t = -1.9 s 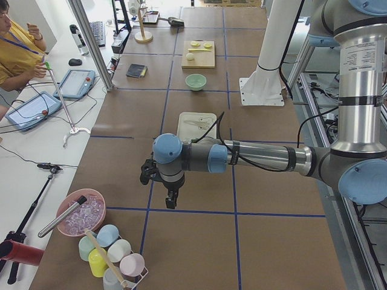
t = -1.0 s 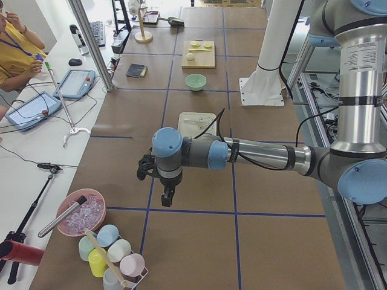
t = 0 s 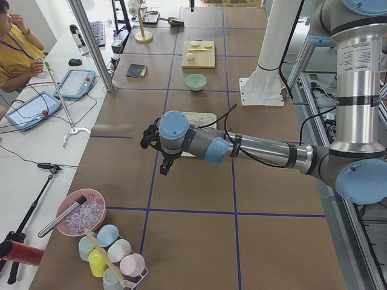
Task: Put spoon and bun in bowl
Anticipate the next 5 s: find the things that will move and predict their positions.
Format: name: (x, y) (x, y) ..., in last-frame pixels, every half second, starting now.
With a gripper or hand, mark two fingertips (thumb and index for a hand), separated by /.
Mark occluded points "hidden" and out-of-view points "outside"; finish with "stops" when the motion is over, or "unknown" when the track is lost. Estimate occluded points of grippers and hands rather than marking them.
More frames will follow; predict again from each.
white spoon: (196, 123) hidden hidden hidden (196, 123) (196, 123) (196, 121) (196, 112) (192, 92) (189, 77) hidden
human hand on the right: (13, 21)/(10, 16) (17, 23)/(14, 19) (15, 22)/(11, 18) (12, 21)/(8, 16) (10, 19)/(6, 15) (10, 19)/(7, 15) (11, 19)/(7, 15) (12, 20)/(9, 16) (18, 23)/(17, 19) (21, 26)/(22, 21) (16, 25)/(15, 20)
robot's left gripper: (167, 169)/(176, 151) (174, 139)/(182, 124) (179, 128)/(184, 114) (183, 124)/(188, 113) (184, 125)/(188, 117) (188, 125)/(192, 117) (192, 123)/(193, 121) (193, 111)/(194, 109) (191, 87)/(191, 85) (187, 77)/(187, 75) (185, 78)/(186, 73)

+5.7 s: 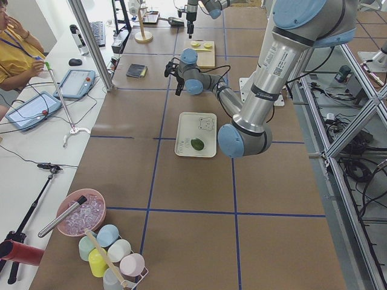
human hand on the right: (8, 24)/(5, 19) (10, 24)/(6, 20) (12, 24)/(9, 19) (13, 23)/(10, 18) (12, 22)/(9, 18) (45, 36)/(48, 38) outside outside outside outside outside
robot's left gripper: (178, 95)/(182, 85) (178, 102)/(183, 92) (178, 102)/(183, 92) (178, 102)/(183, 92) (178, 101)/(183, 91) (181, 104)/(185, 93) (181, 104)/(185, 93) (181, 109)/(186, 98) (173, 128)/(181, 118) (156, 157)/(170, 145) (169, 189)/(183, 173)
robot's right gripper: (191, 38)/(189, 33) (191, 55)/(191, 49) (191, 58)/(192, 52) (191, 58)/(192, 54) (190, 57)/(190, 55) (191, 66)/(192, 64) (198, 77)/(200, 74) (196, 74)/(199, 70) (193, 52)/(195, 46) (188, 27)/(188, 22) (187, 14)/(185, 9)

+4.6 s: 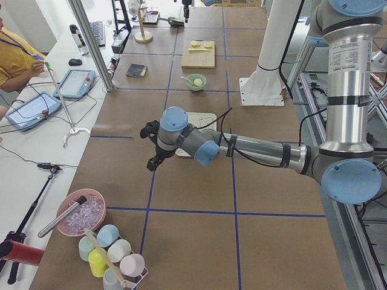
robot's left gripper: (155, 168)/(170, 156) (173, 192)/(186, 175) (180, 200)/(191, 181) (177, 203)/(187, 184) (174, 200)/(183, 180) (174, 200)/(183, 180) (173, 199)/(183, 179) (168, 195)/(180, 176) (168, 194)/(180, 176) (166, 193)/(178, 174) (164, 195)/(176, 176)
robot's right gripper: (187, 23)/(186, 18) (187, 13)/(185, 8) (189, 12)/(187, 7) (191, 12)/(189, 7) (192, 11)/(190, 6) (191, 9)/(188, 4) stops

